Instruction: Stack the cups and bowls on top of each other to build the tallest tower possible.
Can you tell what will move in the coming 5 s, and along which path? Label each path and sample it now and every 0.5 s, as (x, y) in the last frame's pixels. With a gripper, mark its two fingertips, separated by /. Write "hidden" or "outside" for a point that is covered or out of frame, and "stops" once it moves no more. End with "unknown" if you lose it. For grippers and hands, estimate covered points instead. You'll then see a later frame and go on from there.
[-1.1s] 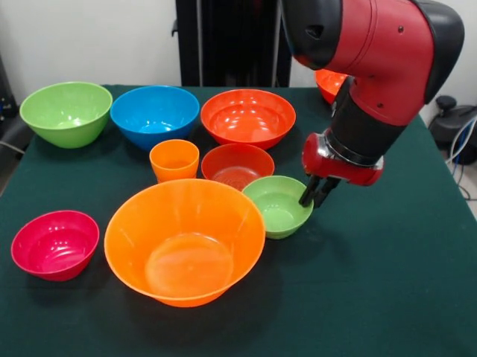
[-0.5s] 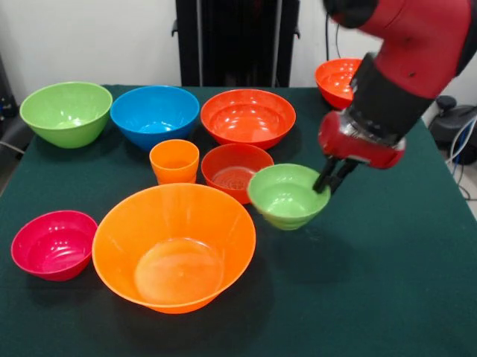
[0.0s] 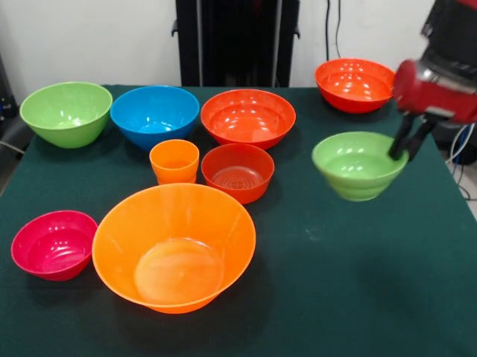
small green bowl: (360, 166) (388, 103) (307, 44) (218, 17) (187, 86) (178, 170) (112, 223) (81, 248) (118, 227) (136, 192) (141, 205)
gripper: (399, 163)/(399, 163) (444, 103)/(444, 103) (379, 27)/(379, 27) outside (268, 66)/(268, 66) (256, 160)/(256, 160) (185, 213)/(185, 213) (143, 244)/(143, 244) (174, 227)/(174, 227) (188, 184)/(188, 184) (191, 197)/(191, 197)

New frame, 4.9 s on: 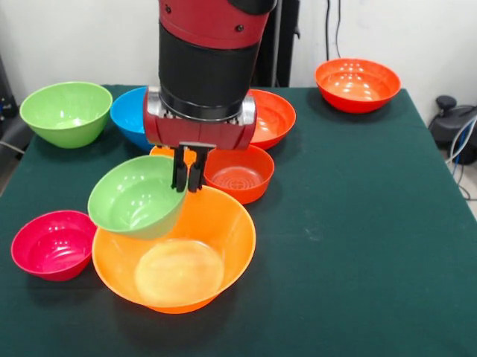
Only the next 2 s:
small green bowl: (138, 197) (150, 219) (164, 234) (185, 263) (157, 260)
gripper: (189, 191)/(189, 191) (201, 214)/(201, 214) (207, 219)/(207, 219) (230, 218)/(195, 217) (232, 223)/(196, 222)

